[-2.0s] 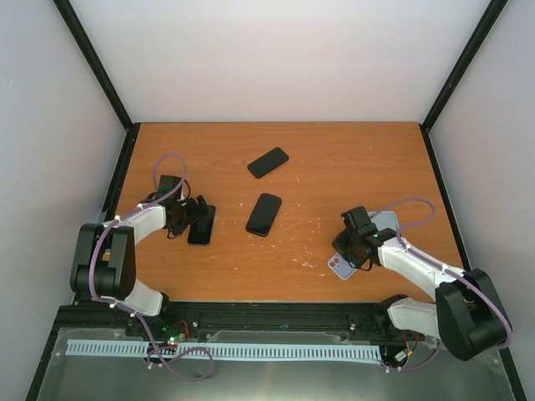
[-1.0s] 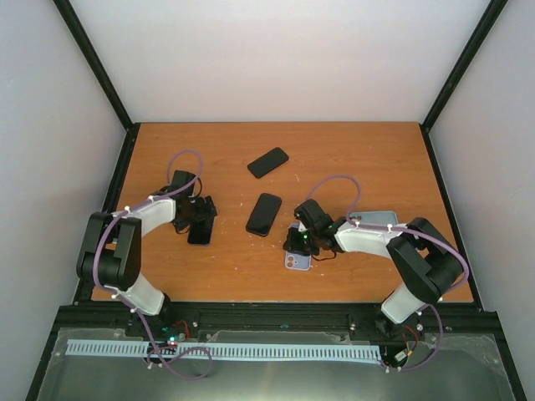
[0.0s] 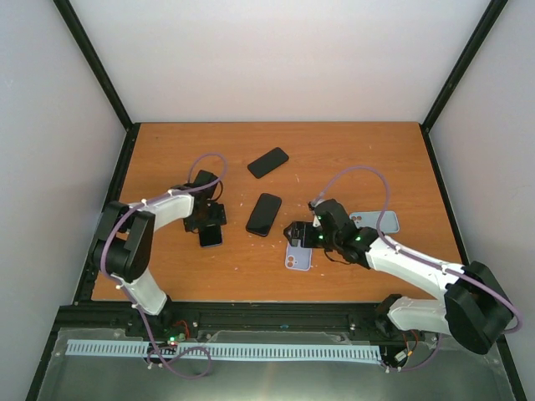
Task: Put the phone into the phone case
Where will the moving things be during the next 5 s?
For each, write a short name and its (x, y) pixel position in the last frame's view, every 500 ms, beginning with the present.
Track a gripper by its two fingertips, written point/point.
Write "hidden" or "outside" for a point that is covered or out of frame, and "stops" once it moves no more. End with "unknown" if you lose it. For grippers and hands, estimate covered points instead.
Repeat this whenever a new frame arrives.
black-screen phone with purple edge: (209, 226) (210, 227) (216, 228) (232, 225) (262, 229) (286, 232) (292, 234) (294, 238) (294, 241) (293, 243) (293, 248)
robot's left gripper: (197, 226)/(221, 221) (198, 224)/(219, 221) (205, 226)/(226, 222) (217, 223)/(237, 217) (251, 221)/(270, 217) (279, 231)/(298, 228) (284, 235)/(302, 231) (287, 237)/(305, 233) (287, 240)/(306, 236) (285, 242)/(304, 238) (283, 243)/(305, 239)
robot's right gripper: (284, 232)/(307, 233) (295, 232)/(319, 234) (305, 243)/(320, 246) (297, 245)/(309, 248) (311, 234)/(331, 239) (331, 235)/(354, 244) (329, 237)/(352, 246) (327, 237)/(350, 246) (327, 238)/(349, 247) (325, 239)/(347, 248) (320, 242)/(341, 250)

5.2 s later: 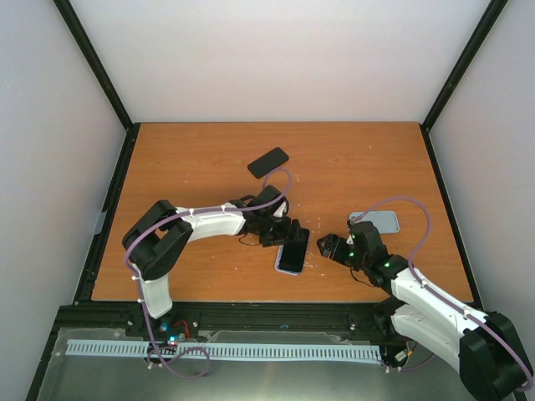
robot's left gripper: (283, 243)/(304, 239) (277, 229)/(295, 226) (275, 238)/(288, 236) (277, 244)/(288, 243) (279, 247)/(289, 245) (280, 247)/(290, 245) (276, 251)/(290, 249) (272, 260)/(285, 258) (275, 264)/(286, 263) (276, 264)/(287, 263) (269, 246)/(280, 243)
robot's right gripper: (318, 242)/(337, 250) (313, 248)/(323, 252) (308, 249)/(314, 251) (303, 248)/(306, 250) (299, 248)/(301, 249) (300, 248)/(302, 249) (302, 251)/(306, 254) (300, 260)/(304, 262) (298, 262)/(300, 263) (297, 261)/(300, 262) (301, 252)/(314, 257)

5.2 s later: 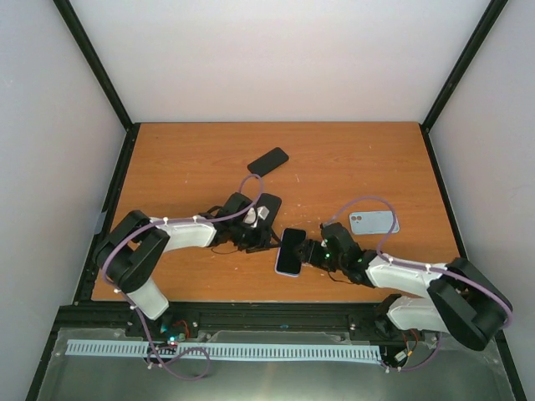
black-screen phone with purple edge: (291, 251) (287, 251) (284, 249) (278, 246) stops
lavender phone case: (291, 252) (287, 251) (284, 251) (278, 247) stops
robot's right gripper: (295, 249)/(309, 255) (283, 243)/(298, 251) (282, 240)/(296, 250) (276, 236)/(286, 245) (279, 243)/(283, 247) (281, 246)/(283, 247) (281, 247)/(284, 249) (280, 246)/(286, 250) (282, 245)/(287, 248) stops

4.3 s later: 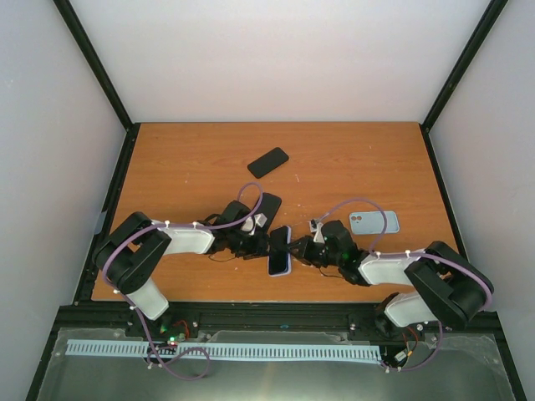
black-screen phone with purple edge: (279, 250) (278, 251) (277, 241) (274, 231) (274, 228) (276, 224) (277, 218) (278, 219) (275, 219) (275, 217) (275, 224)
lavender phone case: (280, 251) (279, 251) (277, 241) (274, 231) (274, 228) (276, 224) (277, 218) (278, 219) (275, 219) (275, 217) (275, 224)
robot's left gripper: (267, 254)/(278, 252) (268, 253)/(278, 252) (254, 239)/(269, 235) (256, 231)/(265, 228) (265, 230)/(266, 230) (268, 230)/(269, 229) (270, 221)/(270, 221) stops
robot's right gripper: (285, 248)/(286, 248) (283, 248)/(285, 249) (284, 242)/(285, 242) (283, 226)/(284, 227) (282, 225)/(282, 226) (282, 230)/(286, 233) (283, 234)/(285, 235) (287, 236)/(288, 237) (283, 237)/(286, 240) stops

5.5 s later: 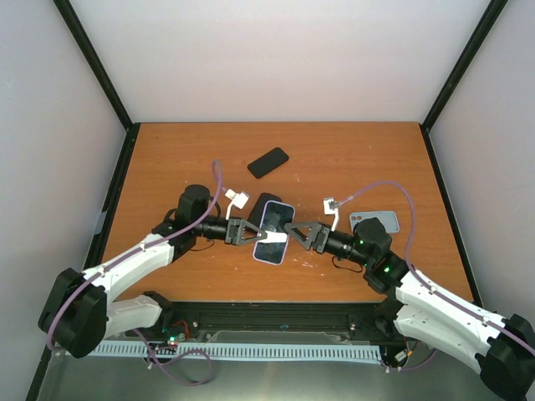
black-screen phone with purple edge: (274, 233) (272, 237) (272, 231) (273, 225) (274, 219) (275, 218) (274, 218) (276, 220) (283, 221) (295, 221) (299, 223)
lavender phone case: (274, 233) (272, 237) (272, 231) (273, 225) (274, 219) (275, 218) (274, 218) (276, 220) (283, 221) (295, 221) (299, 223)
robot's left gripper: (265, 234)/(266, 235) (264, 240)/(265, 241) (265, 240)/(265, 241) (265, 227)/(266, 227) (266, 221)/(267, 221) (265, 223)/(266, 223) (266, 219)/(266, 218) (265, 218)/(267, 218) (253, 216)/(268, 213) (240, 219)/(262, 213) (237, 223)/(259, 215)
robot's right gripper: (286, 226)/(292, 226) (284, 219)/(289, 218) (288, 219)/(289, 219) (278, 232)/(286, 233) (283, 235)/(284, 235) (279, 234)/(283, 236) (277, 237)/(279, 239) (280, 238)/(281, 238) (288, 239)/(290, 239) (300, 237)/(302, 238) (301, 235)/(304, 237)

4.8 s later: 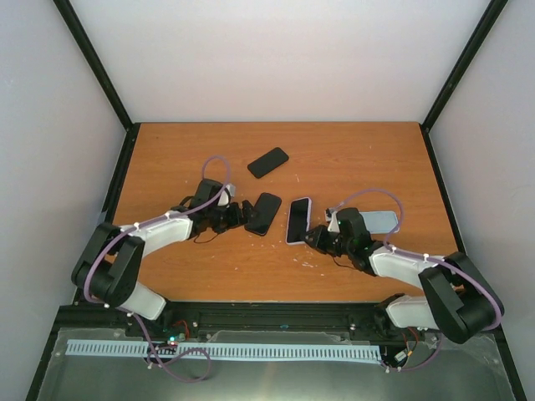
all-black phone: (268, 162) (268, 162) (268, 162) (268, 162) (268, 162) (270, 163) (274, 165) (276, 166) (276, 166) (274, 167) (265, 172)
robot's left gripper: (236, 222)/(258, 213) (242, 220)/(263, 213) (247, 205)/(268, 197) (233, 153)/(255, 145) (237, 154)/(259, 151) (248, 159)/(267, 157) (260, 165)/(280, 166) (260, 167)/(283, 171) (260, 164)/(283, 169) (261, 165)/(280, 170) (254, 169)/(274, 174)
robot's right gripper: (301, 236)/(303, 237) (301, 233)/(313, 240) (307, 228)/(328, 238) (309, 228)/(330, 237) (314, 227)/(336, 236) (320, 227)/(344, 237) (323, 232)/(347, 241) (324, 233)/(348, 242) (325, 234)/(349, 244) (325, 234)/(349, 244) (331, 228)/(359, 239)

